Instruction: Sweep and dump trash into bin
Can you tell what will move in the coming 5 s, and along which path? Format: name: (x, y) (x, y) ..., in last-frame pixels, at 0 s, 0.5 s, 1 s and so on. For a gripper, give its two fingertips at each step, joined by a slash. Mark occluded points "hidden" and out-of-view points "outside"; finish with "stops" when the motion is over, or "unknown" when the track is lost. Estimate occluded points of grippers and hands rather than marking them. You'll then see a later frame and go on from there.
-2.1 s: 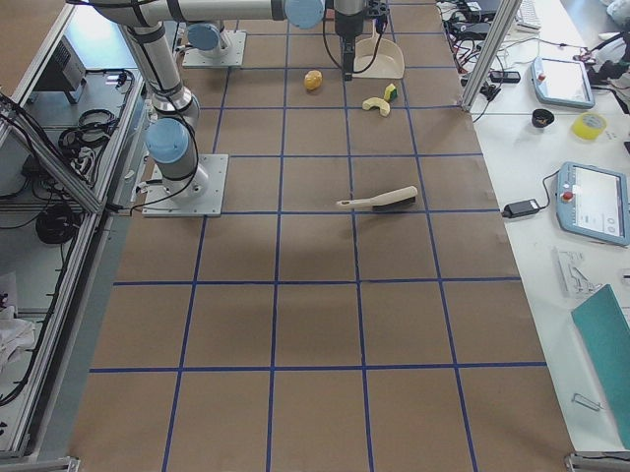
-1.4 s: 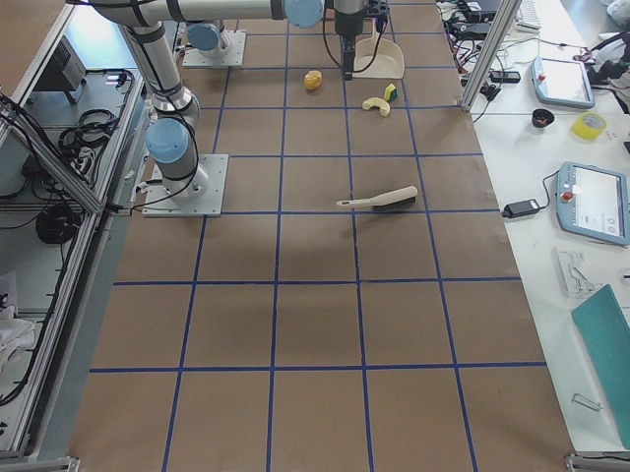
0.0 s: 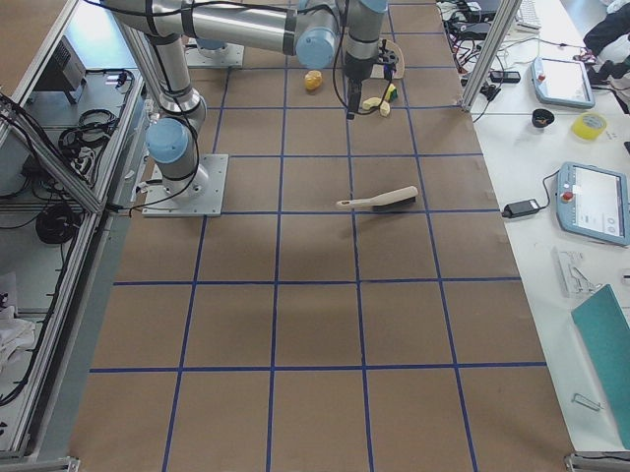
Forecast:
beige hand brush with black bristles: (382, 200) (382, 200) (382, 200) (382, 200) (382, 200) (382, 198) (381, 196) (384, 175) (384, 150) (380, 123) (378, 105)
beige dustpan: (376, 56) (376, 56) (376, 56) (376, 56) (376, 56) (376, 56) (375, 56) (376, 58) (381, 61) (392, 64) (392, 66)
robot's left gripper: outside outside (359, 11)/(380, 12) (363, 19)/(384, 19) (367, 23)/(387, 22) (369, 26)/(389, 25) (374, 29)/(383, 29) (377, 27)/(384, 27) (380, 28)/(388, 28) (384, 32)/(392, 31) (385, 35)/(392, 34)
robot's right gripper: (351, 100)/(350, 120) (343, 153)/(351, 175) (341, 181)/(354, 202) (342, 191)/(355, 211) (346, 198)/(356, 215) (348, 202)/(355, 213) (350, 204)/(354, 210) (351, 180)/(353, 187) (352, 143)/(352, 148) (351, 116)/(351, 120) (347, 105)/(346, 109)

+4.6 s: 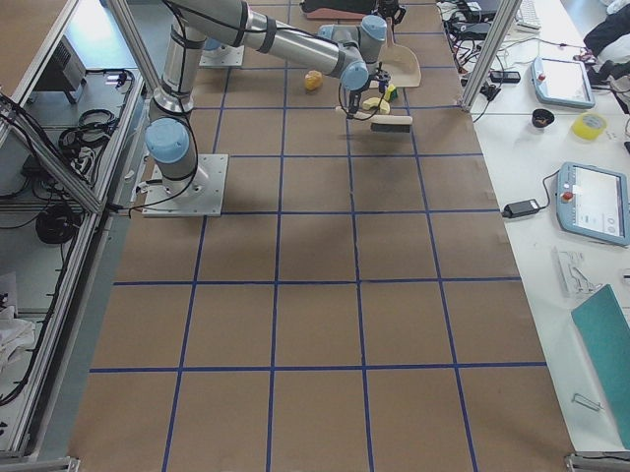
beige hand brush with black bristles: (380, 120) (378, 103) (376, 87) (373, 70) (371, 54) (367, 65) (364, 81) (363, 86) (364, 74) (357, 71) (340, 78)
beige dustpan: (393, 65) (392, 66) (392, 66) (392, 67) (391, 67) (390, 67) (389, 68) (387, 68) (386, 68) (380, 64) (366, 56)
pale curved bread piece: (376, 105) (375, 97) (374, 90) (372, 82) (370, 76) (370, 76) (371, 78) (371, 79) (372, 79) (366, 73) (351, 61)
yellow and green sponge: (391, 92) (390, 89) (390, 85) (389, 80) (385, 70) (386, 70) (386, 72) (386, 73) (385, 73) (379, 68) (365, 59)
robot's left gripper: (385, 33)/(392, 32) (385, 35)/(392, 34) (384, 36)/(392, 35) (384, 37)/(392, 36) (384, 36)/(392, 36) (384, 36)/(392, 36) (384, 36)/(391, 36) (383, 37)/(391, 36) (383, 37)/(391, 37) (379, 33)/(386, 34) (366, 19)/(374, 20)
robot's right gripper: (350, 114)/(350, 118) (346, 103)/(346, 108) (343, 86)/(343, 92) (339, 69)/(340, 74) (340, 52)/(341, 58) (338, 47)/(338, 53) (337, 72)/(336, 76) (336, 74)/(334, 79) (336, 60)/(335, 65) (331, 65)/(331, 69) (302, 71)/(301, 75)

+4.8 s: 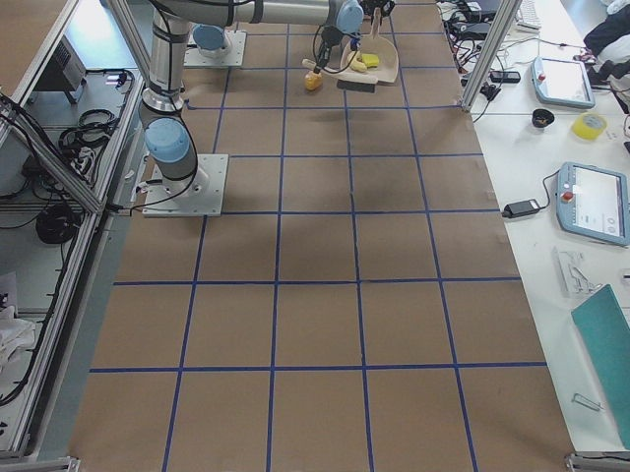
beige hand brush with black bristles: (346, 77) (327, 80) (307, 83) (292, 85) (294, 84) (306, 80) (318, 76) (332, 76) (373, 122) (387, 172) (390, 189)
beige dustpan: (371, 57) (355, 55) (338, 53) (326, 52) (327, 54) (327, 54) (328, 53) (328, 50) (327, 21) (336, 6) hidden
orange lumpy food piece: (313, 80) (313, 80) (313, 80) (313, 80) (314, 79) (322, 73) (330, 67) (338, 61) hidden (354, 5) hidden
pale curved bread piece: (356, 62) (340, 59) (324, 57) (311, 56) (312, 61) (314, 60) (315, 59) (317, 58) hidden (335, 2) hidden
yellow and green sponge: (370, 60) (354, 58) (339, 56) (327, 56) (328, 60) (329, 59) (331, 57) (332, 56) hidden hidden hidden
robot's left gripper: (372, 22)/(379, 23) (351, 16)/(358, 18) (335, 16)/(342, 18) (335, 26)/(342, 26) (334, 28)/(341, 28) (334, 28)/(341, 29) (334, 29)/(340, 29) (333, 29)/(340, 30) (344, 4)/(352, 6) outside outside
robot's right gripper: (313, 68)/(313, 72) (282, 75)/(279, 78) (266, 67)/(263, 70) (268, 73)/(266, 76) (274, 70)/(272, 73) (290, 55)/(288, 59) (297, 55)/(295, 59) (311, 69)/(309, 72) (338, 106)/(337, 111) (352, 164)/(352, 170) (356, 189)/(357, 195)

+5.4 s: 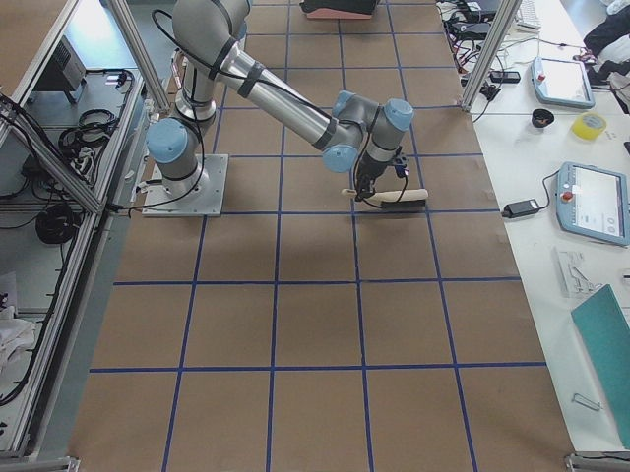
robot's right gripper: (357, 195)/(358, 201) (361, 192)/(362, 203) (372, 168)/(375, 189) (370, 117)/(373, 139) (357, 67)/(355, 85) (357, 54)/(355, 72) (364, 51)/(364, 71) (357, 58)/(357, 75) (355, 53)/(354, 71) stops

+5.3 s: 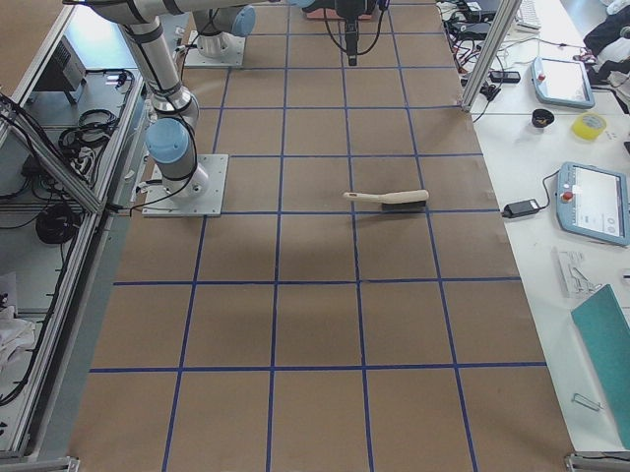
beige dustpan: hidden hidden hidden hidden hidden (352, 9) (364, 21) (375, 35) (384, 46) (387, 51) (385, 53)
robot's left gripper: outside outside outside outside outside outside outside (374, 8)/(382, 7) (376, 18)/(383, 17) (377, 23)/(384, 21) (377, 27)/(384, 25)

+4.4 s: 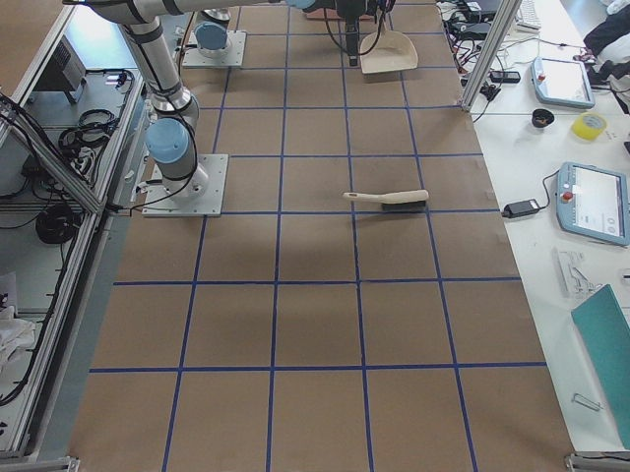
beige dustpan: (388, 50) (385, 53) (382, 55) (380, 57) stops
robot's right gripper: (355, 46)/(354, 65) (354, 53)/(353, 72) (353, 60)/(352, 79) (356, 64)/(355, 83) (354, 62)/(353, 81) (354, 60)/(353, 79) (354, 59)/(353, 78) stops

